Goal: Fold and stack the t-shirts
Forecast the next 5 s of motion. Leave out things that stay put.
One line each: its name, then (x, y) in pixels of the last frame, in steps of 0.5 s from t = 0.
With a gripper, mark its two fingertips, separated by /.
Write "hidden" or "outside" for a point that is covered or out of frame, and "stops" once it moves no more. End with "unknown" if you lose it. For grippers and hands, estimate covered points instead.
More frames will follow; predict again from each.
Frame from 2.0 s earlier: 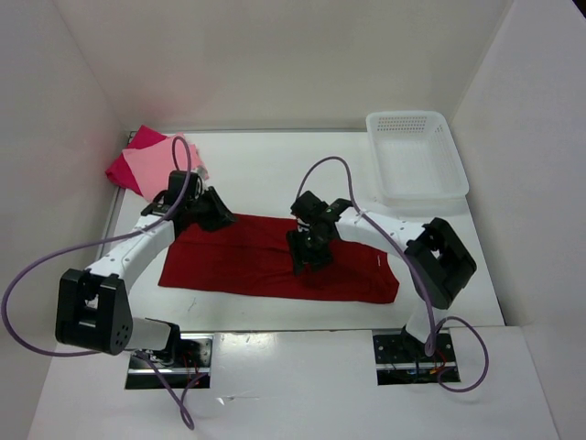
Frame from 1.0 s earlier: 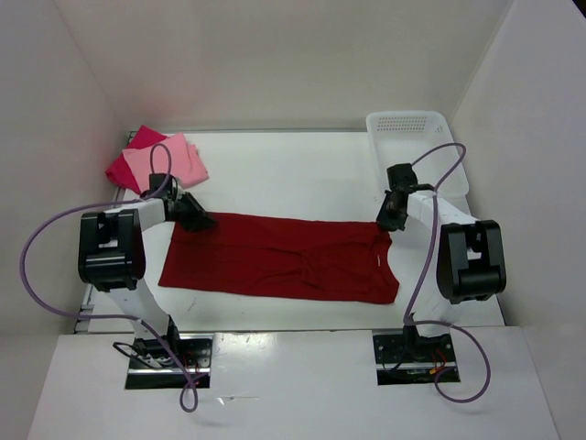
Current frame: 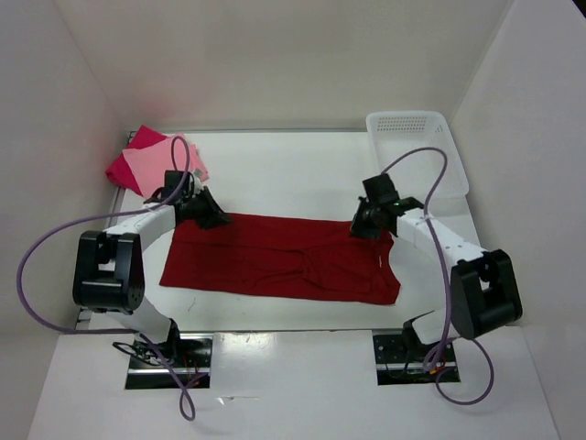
dark red t-shirt: (278, 258) (271, 251) (253, 233) (247, 228) (242, 224) (239, 220) (236, 213) (236, 213) (255, 217) (281, 224) (281, 224)
robot's left gripper: (231, 220)/(231, 220) (205, 239)/(205, 239) (224, 226)/(224, 226) (222, 214)/(222, 214) (228, 211)/(228, 211) (235, 212)/(236, 211) (237, 215)/(241, 212) (219, 209)/(225, 205) (224, 219)/(230, 216) (236, 262)/(245, 257) (224, 297)/(236, 289)
robot's right gripper: (351, 234)/(351, 234) (333, 243)/(333, 243) (287, 154)/(287, 154) (310, 184)/(310, 184) (336, 219)/(336, 219) (318, 184)/(318, 184) (290, 214)/(303, 217) (237, 256)/(245, 259) (280, 261)/(280, 261) (319, 276)/(330, 280) (318, 300)/(329, 305)

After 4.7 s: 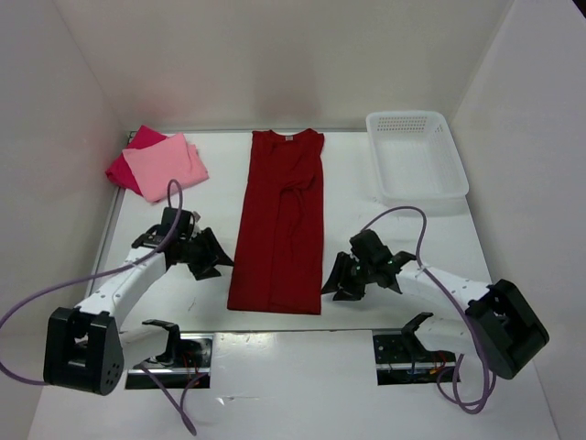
dark red t-shirt: (281, 224) (281, 224) (281, 224) (282, 214) (282, 200) (281, 195) (279, 192) (279, 192) (279, 192) (279, 191) (280, 187)
robot's left gripper: (222, 273)/(234, 265) (223, 300)/(232, 293) (232, 300)/(232, 300) (236, 288)/(236, 288) (244, 216)/(244, 216) (242, 199)/(242, 199) (243, 199)/(243, 199) (243, 203)/(243, 203) (243, 203)/(243, 203) (244, 203)/(244, 203) (244, 173)/(244, 173)
robot's right gripper: (322, 292)/(332, 297) (315, 304)/(325, 309) (320, 309)/(321, 310) (319, 301)/(319, 301) (322, 221)/(322, 221) (323, 200)/(323, 200) (310, 243)/(316, 246) (308, 235)/(314, 237) (310, 235)/(314, 236) (314, 230)/(314, 230) (316, 181)/(316, 181)

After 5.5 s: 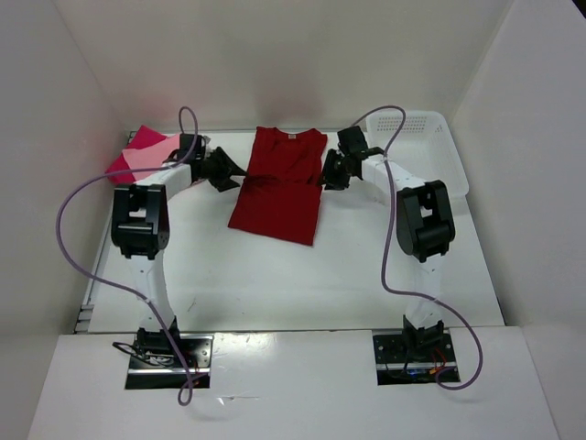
dark red t-shirt: (280, 187) (280, 188) (277, 193) (272, 202) (272, 203) (272, 203) (275, 217) (276, 226) (272, 206) (270, 200) (270, 200)
robot's left gripper: (239, 184)/(247, 175) (233, 222)/(240, 216) (239, 240)/(239, 240) (239, 253)/(241, 251) (235, 258)/(240, 252) (231, 260)/(235, 257) (235, 266)/(235, 266) (233, 248)/(233, 248) (224, 186)/(224, 186) (215, 163)/(221, 155) (241, 228)/(244, 225)
robot's right gripper: (318, 185)/(325, 187) (305, 222)/(309, 224) (309, 238)/(316, 240) (314, 247)/(325, 251) (315, 249)/(322, 252) (317, 251)/(321, 253) (321, 264)/(321, 264) (327, 244)/(327, 244) (309, 174)/(309, 174) (309, 162)/(314, 164) (293, 217)/(293, 217)

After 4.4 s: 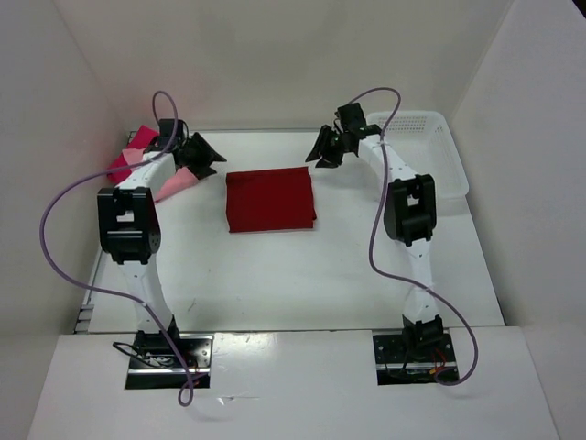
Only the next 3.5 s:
dark red t-shirt: (270, 200) (270, 200) (270, 200) (270, 200) (284, 193) (227, 130) (184, 148) (169, 154)
robot's left gripper: (216, 171)/(225, 161) (243, 217)/(247, 213) (233, 230)/(242, 222) (225, 215)/(239, 203) (263, 194)/(263, 194) (193, 119)/(197, 114) (150, 191)/(159, 167) (198, 222)/(213, 205)
robot's right gripper: (307, 161)/(315, 166) (288, 205)/(288, 205) (297, 222)/(299, 222) (297, 202)/(307, 205) (311, 205)/(320, 209) (323, 216)/(332, 221) (321, 227)/(332, 232) (325, 232)/(347, 241)

